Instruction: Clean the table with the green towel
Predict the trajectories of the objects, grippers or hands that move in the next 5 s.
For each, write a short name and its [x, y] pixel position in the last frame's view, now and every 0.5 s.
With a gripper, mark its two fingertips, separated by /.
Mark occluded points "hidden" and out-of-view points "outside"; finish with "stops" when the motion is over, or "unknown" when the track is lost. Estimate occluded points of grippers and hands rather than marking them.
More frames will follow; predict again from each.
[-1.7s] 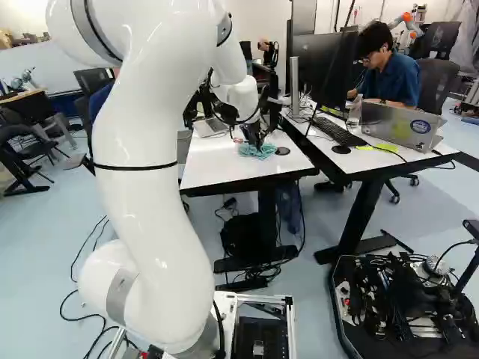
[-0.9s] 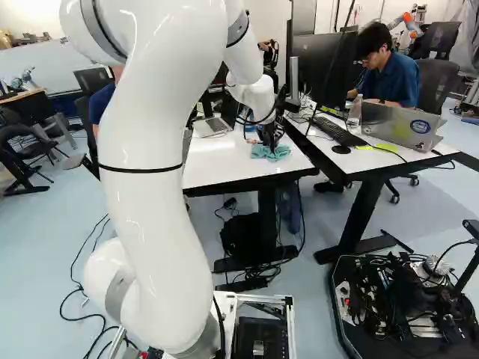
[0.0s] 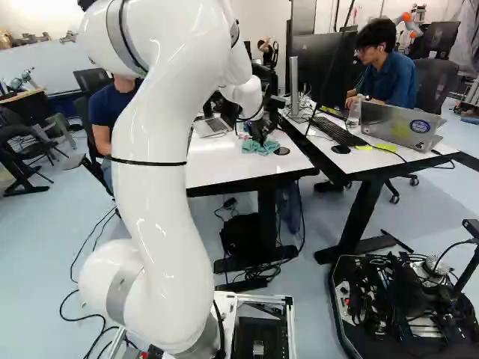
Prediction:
green towel: [260, 147] [257, 150] [263, 153] [268, 150] [262, 149] [257, 152] [262, 154] [270, 153] [269, 150] [261, 149] [255, 149]
robot's right gripper: [260, 145]/[264, 146] [256, 148]/[260, 150] [263, 152]/[266, 154] [269, 148]/[272, 150] [262, 146]/[266, 148] [255, 150]/[259, 152] [262, 154]/[266, 156] [272, 153]/[276, 155] [270, 148]/[274, 150] [260, 146]/[264, 148] [251, 150]/[255, 151]

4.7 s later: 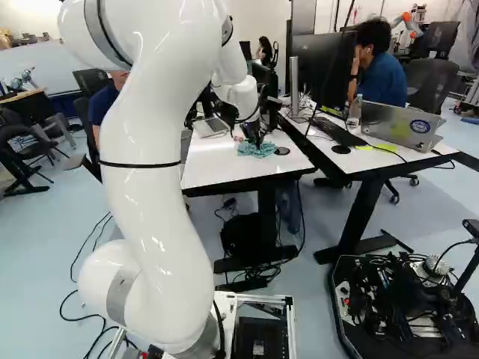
green towel: [257, 149] [253, 149] [250, 150] [245, 150] [238, 149] [230, 148] [224, 147] [224, 147] [223, 147] [222, 145] [220, 142]
robot's right gripper: [257, 147]/[260, 149] [250, 151]/[254, 152] [249, 146]/[253, 148] [246, 144]/[250, 145] [238, 143]/[242, 145] [226, 144]/[230, 147] [225, 141]/[228, 144] [225, 141]/[228, 144] [225, 140]/[228, 144] [223, 138]/[227, 141] [221, 135]/[225, 138]

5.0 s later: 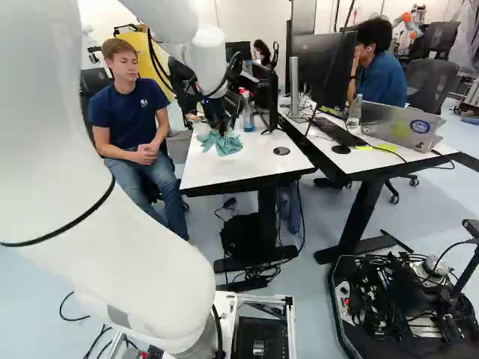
green towel: [220, 142] [215, 139] [210, 136] [204, 133] [200, 132] [204, 148] [205, 152] stops
robot's right gripper: [221, 135]/[225, 138] [217, 132]/[221, 134] [211, 129]/[215, 131] [204, 127]/[209, 129] [201, 126]/[205, 128] [193, 123]/[212, 129] [189, 120]/[215, 128] [188, 121]/[215, 130] [190, 124]/[218, 133] [195, 126]/[223, 136] [200, 129]/[228, 140]

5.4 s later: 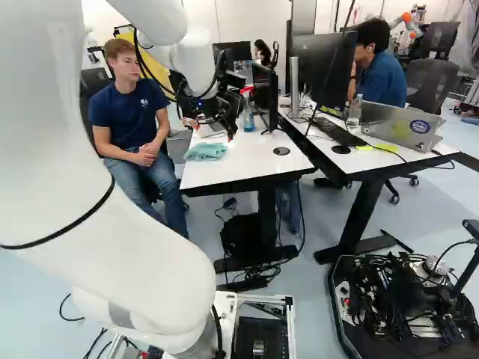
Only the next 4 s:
robot's right gripper: [203, 131]/[232, 142] [204, 132]/[233, 143] [207, 135]/[236, 145] [211, 140]/[240, 149] [215, 146]/[245, 153] [217, 152]/[247, 157] [215, 157]/[246, 160] [211, 161]/[243, 162] [208, 164]/[241, 164]

